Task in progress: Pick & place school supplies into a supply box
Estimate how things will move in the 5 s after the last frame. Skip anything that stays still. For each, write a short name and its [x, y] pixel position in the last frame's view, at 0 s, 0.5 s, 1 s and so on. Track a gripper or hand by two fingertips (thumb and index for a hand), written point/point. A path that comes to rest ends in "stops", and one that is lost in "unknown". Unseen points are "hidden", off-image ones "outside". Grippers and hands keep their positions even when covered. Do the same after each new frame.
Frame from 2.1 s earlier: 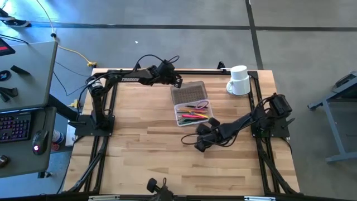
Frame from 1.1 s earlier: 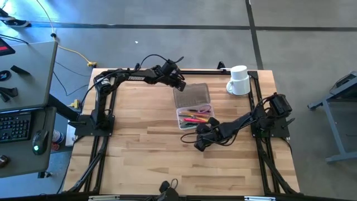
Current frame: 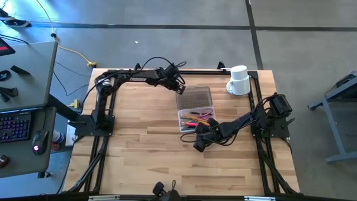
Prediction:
clear plastic supply box: [196, 109] [197, 110] [201, 110] [203, 113] [205, 117] [206, 120] [207, 122] [207, 123] stops
robot's left gripper: [179, 87]/[180, 87] [180, 91]/[180, 91] [182, 91]/[182, 91] [186, 92]/[186, 92] [190, 94]/[190, 94] [189, 113]/[189, 113] [189, 116]/[189, 116] [191, 123]/[192, 123] [196, 128]/[196, 128] [191, 126]/[191, 126] [156, 99]/[157, 101]
robot's right gripper: [198, 135]/[198, 135] [198, 136]/[198, 136] [198, 136]/[198, 136] [198, 136]/[198, 136] [198, 136]/[198, 136] [198, 136]/[198, 136] [196, 151]/[196, 151] [204, 140]/[204, 140] [217, 127]/[217, 127] [216, 125]/[216, 125] [231, 116]/[231, 116]

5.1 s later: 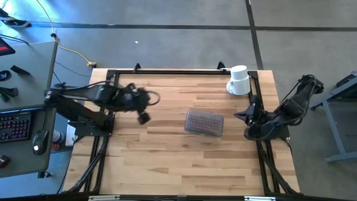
robot's left gripper: [150, 100]/[151, 102] [151, 120]/[150, 121] [149, 114]/[149, 114] [145, 111]/[145, 112] [141, 109]/[141, 110] [138, 95]/[139, 96] stops
robot's right gripper: [233, 115]/[233, 115] [235, 123]/[235, 123] [233, 123]/[233, 123] [229, 125]/[229, 125] stops

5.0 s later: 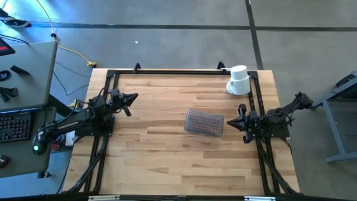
black computer mouse: [40, 142] [40, 142] [40, 142] [40, 142] [40, 142] [40, 142] [40, 143] [41, 144] [40, 145] [34, 146] [29, 147]
human hand: outside outside outside outside outside [30, 174]/[26, 159] [34, 167]/[29, 153] [41, 156]/[34, 144] [45, 150]/[37, 139] [40, 151]/[31, 139] [34, 152]/[25, 141]

